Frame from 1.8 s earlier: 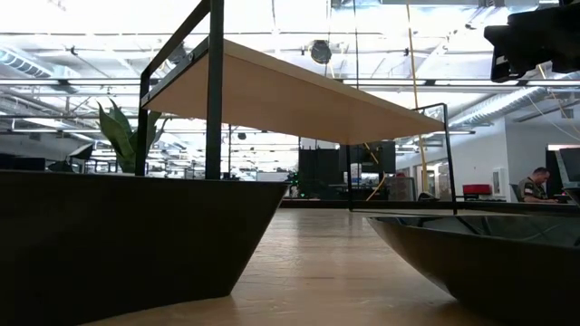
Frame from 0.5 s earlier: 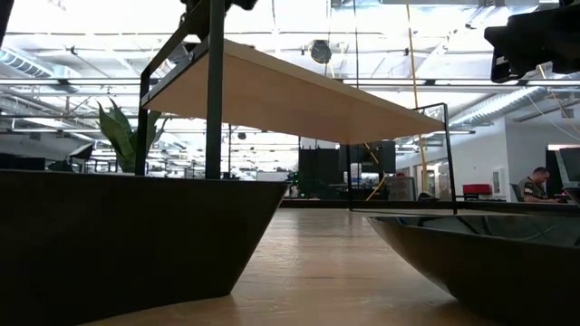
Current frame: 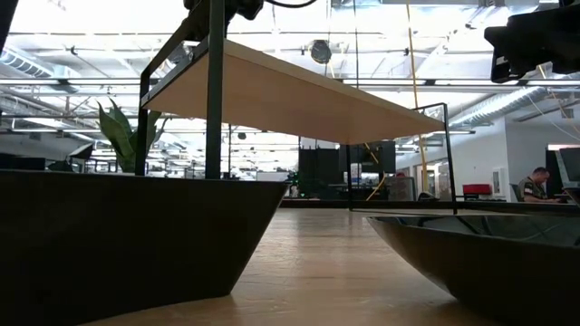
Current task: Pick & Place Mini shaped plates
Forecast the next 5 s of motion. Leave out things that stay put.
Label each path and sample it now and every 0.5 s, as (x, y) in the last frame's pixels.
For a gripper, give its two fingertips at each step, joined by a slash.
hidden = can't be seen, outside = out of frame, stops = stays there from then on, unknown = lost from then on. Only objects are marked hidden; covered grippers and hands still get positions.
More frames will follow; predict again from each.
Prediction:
black angular dish: (113, 243) (113, 243) (113, 243) (113, 243) (113, 243) (113, 243) (113, 243) (113, 243) (118, 243) (124, 244) (128, 244)
robot's left gripper: (215, 69)/(216, 69) (205, 64)/(208, 57) outside outside (154, 200)/(117, 205) (101, 191)/(81, 196) (99, 225)/(79, 237) (106, 227)/(87, 238) (109, 252)/(89, 267) (117, 251)/(99, 265) (140, 249)/(125, 262)

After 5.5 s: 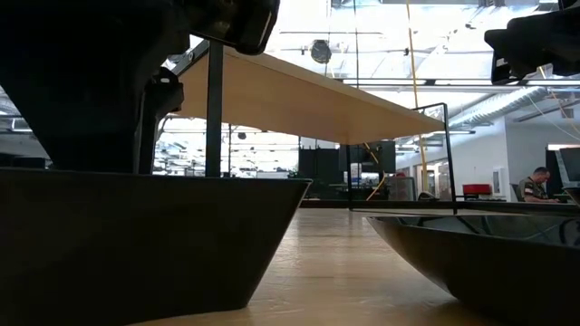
black angular dish: (131, 245) (134, 204) (131, 27) hidden (227, 18) (219, 44) (206, 54) stops
robot's left gripper: (137, 250)/(123, 261) (132, 254)/(131, 255) (157, 39)/(157, 38) outside (209, 34)/(209, 33) (202, 52)/(202, 52) (204, 65)/(204, 65) (203, 68)/(206, 64) (204, 66)/(205, 63) (200, 60)/(202, 60) (208, 76)/(210, 76)

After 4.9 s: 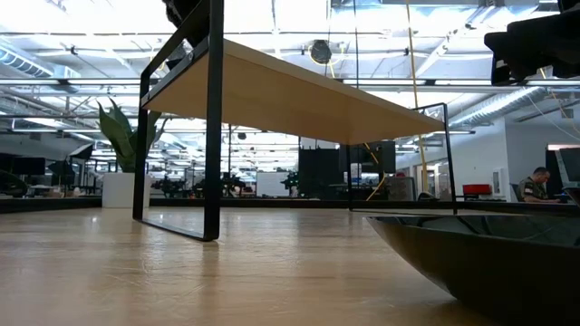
robot's left gripper: (208, 65)/(210, 64) (207, 85)/(209, 84) (208, 81)/(209, 79) outside outside (245, 35)/(233, 27) outside outside outside outside outside
robot's right gripper: (503, 72)/(485, 77) (503, 72)/(485, 77) (503, 72)/(485, 77) (503, 74)/(485, 79) (529, 61)/(505, 69) (546, 29)/(516, 52) (573, 144)/(554, 161) outside outside outside outside

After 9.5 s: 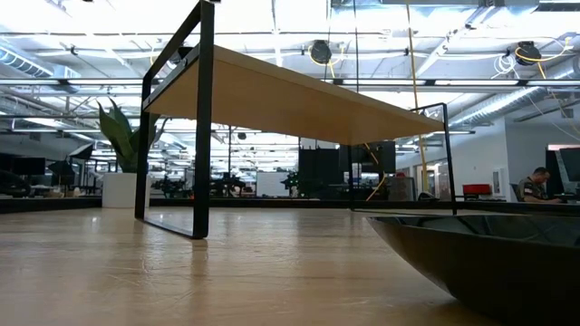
black square dish: hidden (221, 2) (225, 25) (234, 47) hidden hidden hidden hidden hidden hidden hidden
black oval dish: (507, 261) (507, 261) (507, 261) (507, 261) (507, 261) (507, 261) (507, 261) (508, 256) (509, 231) (505, 211) (506, 227)
robot's left gripper: outside outside (220, 37)/(220, 36) (228, 66)/(227, 66) (227, 65)/(225, 60) outside (214, 35)/(208, 21) outside outside outside outside
robot's right gripper: outside outside outside outside outside outside outside/(453, 6) (471, 180)/(438, 189) (533, 245)/(480, 252) (491, 288)/(467, 283) (428, 175)/(416, 176)

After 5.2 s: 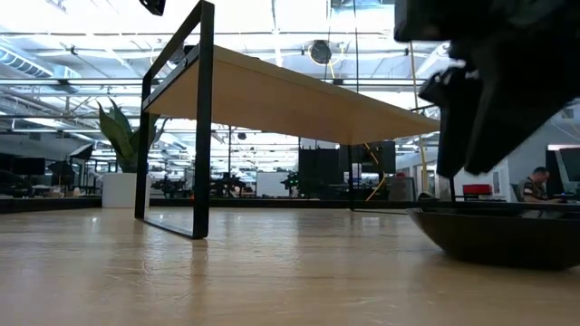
black oval dish: (507, 236) (510, 236) (515, 234) (522, 218) (512, 172) hidden (367, 20) (365, 67) (365, 95) hidden hidden
robot's right gripper: (443, 197)/(425, 194) (484, 242)/(466, 238) (484, 243)/(473, 240) (474, 240)/(474, 240) (441, 108)/(441, 108) outside (367, 4)/(367, 4) (358, 63)/(358, 63) (353, 92)/(353, 92) (352, 100)/(351, 100) (369, 70)/(366, 71)

